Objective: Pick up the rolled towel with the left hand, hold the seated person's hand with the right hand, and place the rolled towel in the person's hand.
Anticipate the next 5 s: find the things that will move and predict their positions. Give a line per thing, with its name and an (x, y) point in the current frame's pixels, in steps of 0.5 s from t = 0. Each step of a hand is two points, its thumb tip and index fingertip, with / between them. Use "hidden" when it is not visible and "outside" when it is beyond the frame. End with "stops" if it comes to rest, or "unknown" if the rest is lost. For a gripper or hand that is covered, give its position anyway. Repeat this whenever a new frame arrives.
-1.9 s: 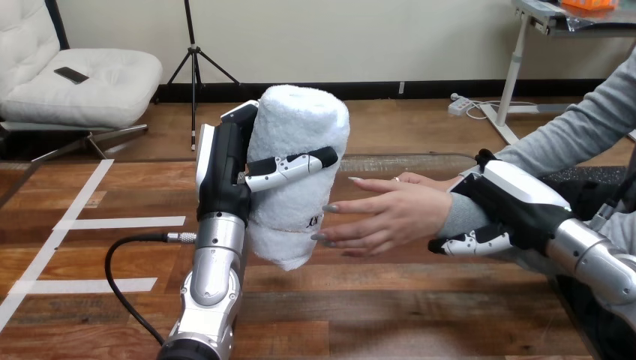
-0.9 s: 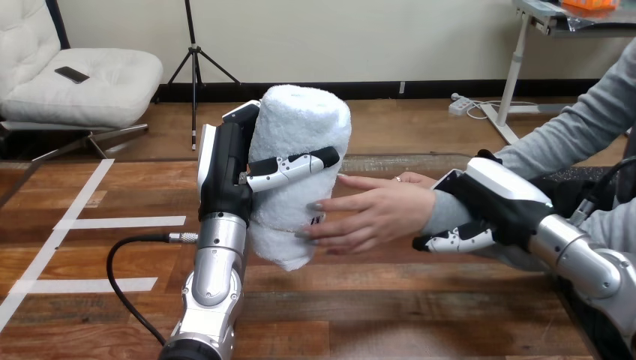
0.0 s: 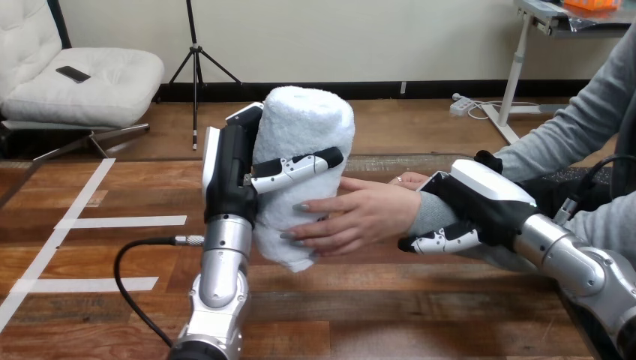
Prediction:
rolled white towel: (301, 178) (309, 176) (310, 170) (310, 171) (310, 173) (311, 175) (318, 177) (324, 178) (328, 180) (331, 178) (329, 189)
left robot hand: (341, 154)/(285, 107) (347, 149)/(290, 107) (348, 140)/(289, 102) (347, 140)/(288, 104) (346, 142)/(288, 107) (347, 144)/(290, 110) (352, 147)/(298, 113) (358, 150)/(307, 115) (351, 132)/(308, 106) (319, 101)/(305, 80) (292, 93)/(297, 72)
right robot hand: (399, 244)/(417, 195) (391, 240)/(410, 192) (389, 239)/(409, 190) (389, 239)/(408, 190) (389, 239)/(408, 191) (389, 239)/(409, 191) (390, 239)/(410, 192) (392, 239)/(410, 193) (387, 242)/(405, 193) (385, 238)/(400, 187) (390, 235)/(396, 192)
human hand on the left: (329, 181)/(296, 207) (329, 179)/(292, 202) (332, 173)/(299, 189) (333, 173)/(299, 188) (333, 173)/(297, 189) (334, 174)/(297, 191) (338, 175)/(300, 193) (343, 176)/(303, 195) (347, 179)/(310, 194) (349, 178)/(310, 196) (349, 185)/(310, 205)

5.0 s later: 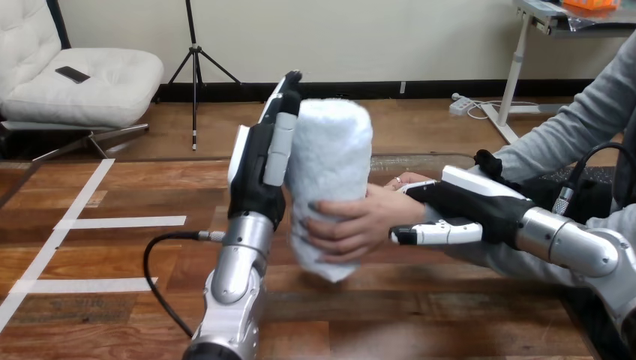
rolled white towel: (329, 189) (327, 203) (327, 206) (329, 207) (331, 208) (339, 204) (352, 198) (363, 200) (376, 200) (389, 199) (400, 199)
left robot hand: (292, 93)/(297, 72) (276, 100)/(279, 75) (252, 107)/(257, 69) (219, 128)/(235, 83) (185, 149)/(213, 98) (167, 173)/(206, 113) (162, 197)/(206, 127) (157, 207)/(194, 133) (146, 205)/(176, 127) (134, 204)/(159, 120) (121, 204)/(143, 115)
right robot hand: (390, 235)/(396, 192) (393, 231)/(386, 199) (400, 211)/(380, 192) (419, 196)/(394, 173) (437, 182)/(408, 154) (449, 172)/(406, 132) (472, 152)/(409, 93) (508, 143)/(413, 80) (519, 149)/(408, 86) (530, 155)/(403, 92) (541, 160)/(399, 97)
human hand on the left: (349, 185)/(310, 205) (350, 197)/(311, 227) (350, 199)/(312, 229) (352, 199)/(314, 230) (354, 200)/(317, 231) (361, 197)/(323, 226) (372, 194)/(333, 219) (384, 196)/(345, 222) (396, 198)/(358, 221) (409, 199)/(370, 220) (420, 201)/(381, 220)
human hand on the right: (384, 187)/(385, 196) (381, 188)/(386, 197) (381, 188)/(386, 197) (381, 188)/(386, 197) (381, 189)/(386, 198) (382, 190)/(388, 199) (390, 187)/(395, 197) (399, 186)/(401, 197) (409, 190)/(409, 199) (419, 194)/(416, 202) (428, 197)/(422, 204)

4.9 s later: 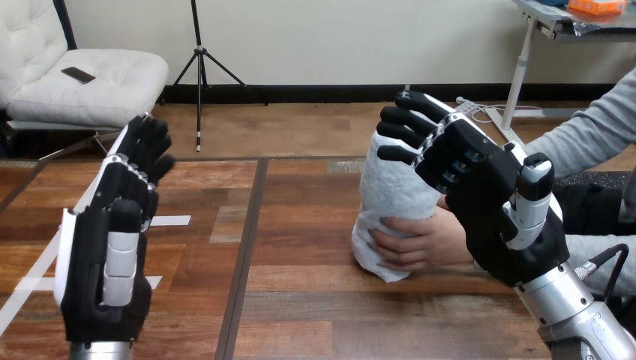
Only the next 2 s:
left robot hand: (125, 203)/(145, 115) (106, 209)/(136, 115) (87, 214)/(127, 115) (86, 219)/(126, 115) (112, 222)/(139, 117)
right robot hand: (540, 159)/(399, 96) (547, 163)/(399, 99) (554, 168)/(399, 102) stops

